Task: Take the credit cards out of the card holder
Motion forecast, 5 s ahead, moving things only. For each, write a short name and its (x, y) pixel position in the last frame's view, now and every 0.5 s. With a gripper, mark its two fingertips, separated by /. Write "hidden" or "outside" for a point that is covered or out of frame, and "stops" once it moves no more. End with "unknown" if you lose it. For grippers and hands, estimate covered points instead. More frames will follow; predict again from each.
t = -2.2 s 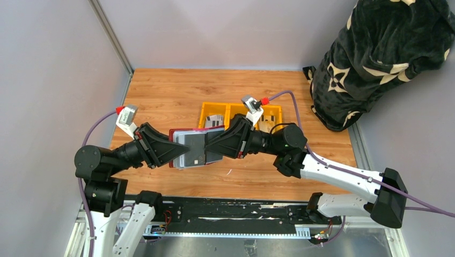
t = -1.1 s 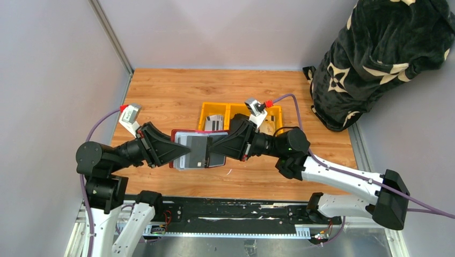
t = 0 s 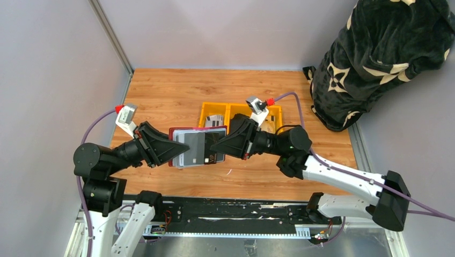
red card holder with clear sleeves: (198, 147) (197, 148) (197, 148) (197, 148) (197, 148) (196, 143) (192, 129) (192, 129) (196, 134) (197, 150) (197, 166)
black credit card: (213, 148) (248, 116) (249, 115) (242, 121) (239, 125) (239, 125) (239, 125) (239, 125) hidden hidden hidden
dark grey credit card: hidden (214, 146) (214, 146) (215, 146) (215, 146) (213, 141) (210, 126) (210, 125) (208, 129) (203, 143) (198, 160)
robot's left gripper: (189, 143)/(189, 144) (188, 143)/(188, 145) (187, 143)/(188, 146) (187, 144)/(188, 146) (187, 144)/(188, 146) (187, 141)/(187, 144) (182, 126)/(183, 127) (182, 126)/(183, 128) (179, 130)/(184, 137) (182, 144)/(189, 160) (183, 147)/(189, 164)
robot's right gripper: (211, 146)/(211, 146) (257, 113)/(257, 113) (250, 113)/(250, 113) (237, 119)/(237, 119) (239, 122)/(243, 122) (235, 105)/(248, 105) (233, 145)/(232, 136) (208, 143)/(206, 136) (213, 133)/(213, 133) (206, 147)/(206, 147) (204, 162)/(204, 162)

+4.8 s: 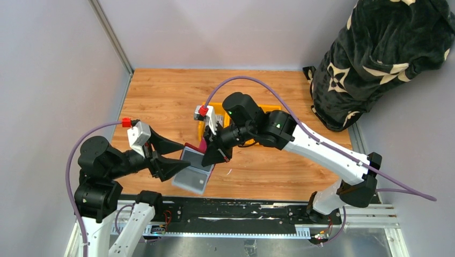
red card holder with clear sleeves: (195, 168) (197, 166) (190, 174) (189, 169) (191, 161) (195, 170) (198, 176) (197, 164) (197, 152) (195, 141) (192, 140)
dark grey credit card: (197, 160) (198, 161) (190, 168) (190, 163) (189, 154) (188, 163) (187, 170) (188, 161) (188, 151) (185, 141) (184, 140)
robot's left gripper: (185, 146)/(191, 162) (185, 151)/(191, 167) (191, 167)/(191, 168) (189, 159)/(189, 159) (186, 148)/(186, 148) (188, 152)/(189, 158) (192, 166)/(192, 171) (192, 172)/(192, 173) (190, 147)/(190, 148) (189, 140)/(189, 140) (188, 139)/(189, 139)
robot's right gripper: (202, 163)/(202, 163) (203, 165)/(203, 165) (195, 172)/(195, 171) (206, 176)/(206, 164) (196, 157)/(196, 154) (199, 165)/(199, 165) (199, 171)/(199, 171) (202, 172)/(201, 168) (221, 143)/(225, 130) (193, 153)/(195, 146) (189, 148)/(190, 144)

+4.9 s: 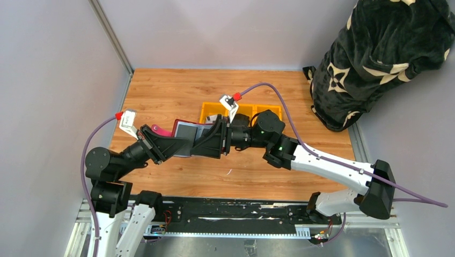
red card holder with clear sleeves: (193, 140) (191, 141) (191, 142) (190, 143) (191, 143) (190, 142) (190, 142) (189, 143) (188, 142) (181, 136) (184, 142)
dark grey credit card: (185, 140) (184, 142) (187, 144) (188, 146) (188, 146) (187, 145) (187, 145) (189, 146) (196, 145) (230, 125) (244, 120)
robot's left gripper: (189, 139)/(189, 139) (188, 140)/(188, 140) (187, 141)/(187, 141) (186, 141)/(186, 141) (186, 141)/(186, 141) (185, 140)/(185, 140) (185, 139)/(185, 140) (185, 140)/(185, 141) (184, 139)/(184, 140) (178, 133)/(178, 133) (182, 140)/(183, 141)
robot's right gripper: (190, 150)/(191, 145) (188, 146)/(188, 146) (193, 149)/(193, 149) (198, 151)/(197, 149) (198, 150)/(198, 150) (201, 153)/(197, 147) (192, 147)/(192, 147) (196, 149)/(196, 149) (199, 149)/(199, 149) (235, 128)/(235, 128) (244, 121)/(244, 121)

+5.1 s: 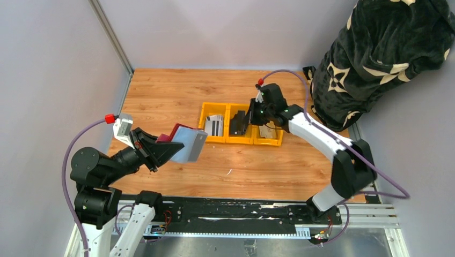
red card holder with clear sleeves: (185, 143) (188, 149) (188, 150) (189, 152) (188, 153) (183, 153) (183, 154) (185, 154) (187, 153) (190, 153) (192, 147)
robot's left gripper: (183, 142)/(183, 142) (184, 148)/(184, 148) (183, 149)/(183, 149) (183, 150)/(183, 150) (182, 150)/(182, 150) (181, 151)/(181, 152) (179, 154)/(179, 154) (180, 152)/(180, 153) (179, 150)/(179, 151) (180, 148)/(180, 148) (177, 139)/(179, 147)
robot's right gripper: (243, 121)/(243, 121) (238, 123)/(238, 123) (232, 114)/(244, 114) (218, 159)/(216, 142) (204, 165)/(201, 149) (200, 155)/(197, 144) (203, 157)/(199, 149) (202, 163)/(191, 146) (192, 161)/(182, 149) (214, 171)/(203, 158) (206, 158)/(205, 156)

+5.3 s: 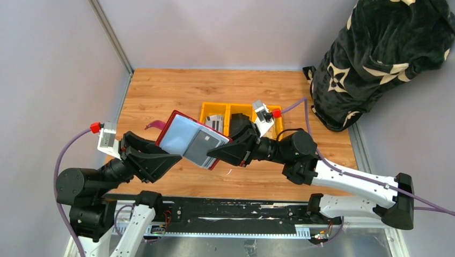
red card holder with clear sleeves: (192, 140) (184, 144) (178, 148) (179, 148) (179, 148) (180, 148) (182, 148) (182, 148) (182, 146) (179, 147) (180, 142)
robot's left gripper: (178, 144)/(181, 153) (177, 143)/(177, 144) (175, 144)/(178, 148) (179, 147)/(180, 147) (181, 146)/(181, 147) (180, 143)/(180, 143) (179, 143)/(180, 143) (179, 143)/(179, 143) (179, 143)/(179, 143) (176, 141)/(178, 145) (170, 141)/(181, 154)
robot's right gripper: (207, 151)/(207, 148) (196, 153)/(196, 151) (192, 157)/(192, 154) (193, 161)/(192, 154) (198, 167)/(196, 157) (203, 168)/(201, 158) (201, 161)/(201, 157) (201, 160)/(201, 157) (199, 154)/(199, 150) (193, 153)/(194, 152) (188, 142)/(190, 141)

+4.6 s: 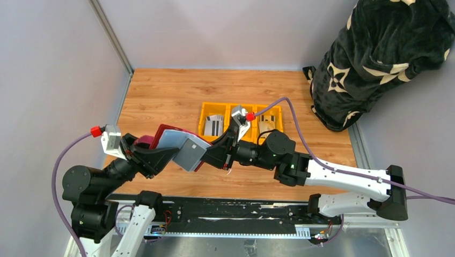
red card holder with clear sleeves: (178, 147) (180, 141) (159, 143) (156, 147) (163, 146) (170, 149) (181, 158) (191, 162) (192, 165) (194, 167) (195, 169)
robot's left gripper: (175, 141)/(178, 145) (171, 141)/(181, 154) (162, 137)/(181, 156) (161, 139)/(179, 157) (161, 142)/(176, 158) (162, 145)/(170, 153) (170, 150)/(174, 156) (186, 161)/(186, 162) (188, 165)/(188, 165) (188, 160)/(189, 174) (189, 164)/(189, 166)
robot's right gripper: (194, 153)/(194, 151) (187, 142)/(189, 140) (169, 145)/(172, 143) (169, 149)/(172, 147) (179, 147)/(182, 145) (188, 151)/(190, 148) (195, 165)/(197, 161) (206, 168)/(207, 161) (196, 173)/(194, 154) (199, 170)/(198, 167) (202, 171)/(201, 169)

